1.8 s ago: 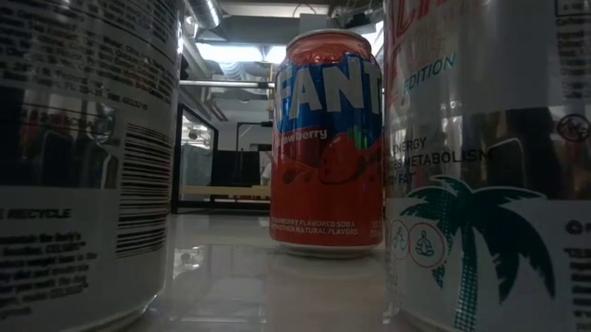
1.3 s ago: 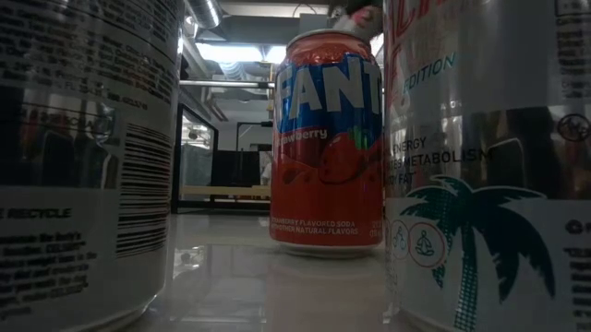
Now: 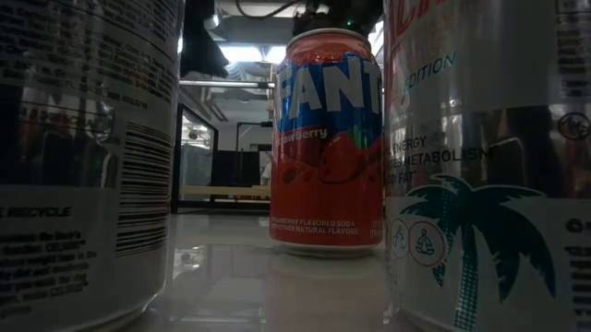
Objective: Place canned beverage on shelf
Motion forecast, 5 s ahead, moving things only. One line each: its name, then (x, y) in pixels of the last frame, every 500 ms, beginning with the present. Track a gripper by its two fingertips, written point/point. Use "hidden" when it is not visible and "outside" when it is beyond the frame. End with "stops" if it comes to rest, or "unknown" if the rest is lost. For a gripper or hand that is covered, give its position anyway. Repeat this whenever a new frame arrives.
left gripper: (226, 76)/(212, 74) (245, 103)/(233, 104) (262, 129)/(252, 131) (273, 142)/(263, 148) (282, 150)/(270, 157) (285, 154)/(271, 162) (287, 158)/(271, 166) stops
right gripper: (309, 65)/(332, 69) (302, 83)/(324, 88) (295, 99)/(316, 105) (290, 108)/(310, 114) (286, 115)/(307, 120) (287, 121)/(308, 126) (288, 125)/(309, 130) stops

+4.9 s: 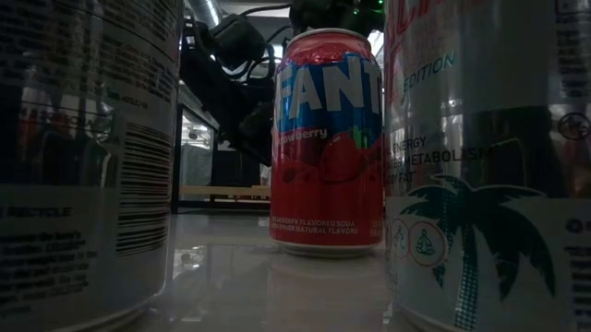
left gripper: (288, 160)/(274, 167) (288, 155)/(274, 164) (286, 150)/(273, 159) (284, 146)/(272, 154) (281, 141)/(269, 149) (273, 137)/(262, 144) (266, 133)/(254, 138) (263, 129)/(252, 134) (262, 126)/(251, 130) stops
right gripper: (290, 125)/(310, 130) (290, 125)/(310, 130) (288, 119)/(308, 124) (285, 113)/(306, 118) (285, 108)/(306, 113) (290, 107)/(312, 112) (296, 106)/(317, 111) (299, 107)/(321, 112) (302, 109)/(323, 114) (305, 111)/(326, 115) (316, 120)/(337, 124)

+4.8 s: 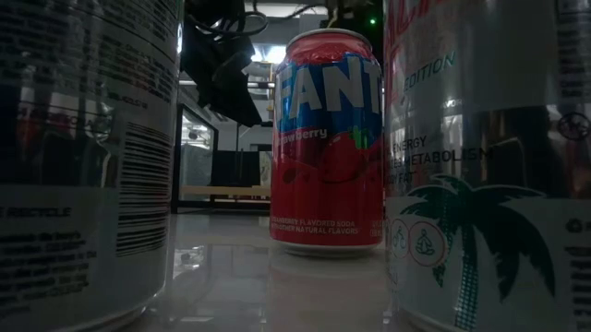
left gripper: (261, 123)/(250, 126) (261, 123)/(250, 126) (260, 123)/(249, 127) (260, 123)/(249, 127) (260, 123)/(249, 127) (260, 123)/(249, 127) (261, 116)/(250, 122) (262, 109)/(251, 117) (266, 101)/(256, 109) (283, 91)/(272, 97) (284, 113)/(271, 118)
right gripper: (319, 115)/(340, 120) (311, 126)/(332, 131) (298, 122)/(319, 126) (279, 141)/(295, 146) stops

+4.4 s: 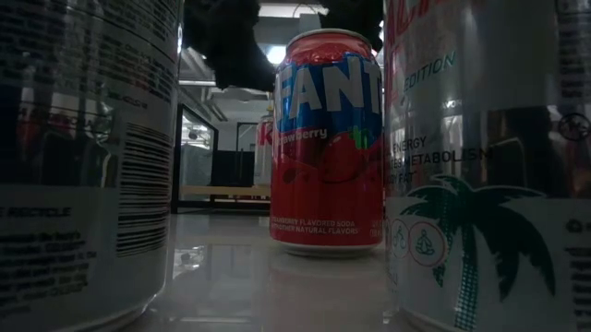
silver Diet Coke can: (273, 152) (271, 154) (269, 156) (266, 158) stops
left gripper: (283, 87)/(272, 92) (284, 108)/(271, 114) (285, 130)/(270, 136) (284, 148)/(266, 154) (284, 149)/(267, 155) (290, 118)/(274, 123) (291, 110)/(276, 115) stops
right gripper: (278, 142)/(295, 147) (277, 143)/(294, 148) (277, 144)/(294, 149) (276, 145)/(295, 149) (295, 131)/(321, 135) outside outside outside outside outside outside

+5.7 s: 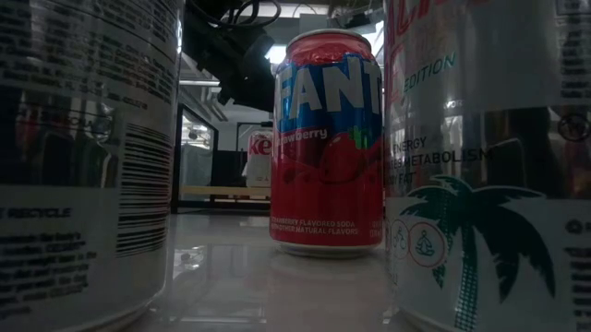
left gripper: (291, 110)/(276, 114) (291, 110)/(276, 114) (283, 91)/(272, 99) (268, 82)/(258, 90) (253, 72)/(244, 81) (252, 73)/(242, 82) (264, 92)/(253, 99) (286, 118)/(272, 123) (288, 143)/(272, 149) stops
right gripper: outside outside outside outside outside outside (332, 80)/(356, 85) (312, 110)/(335, 115) (302, 132)/(325, 137) (300, 138)/(323, 143) (297, 138)/(320, 143)

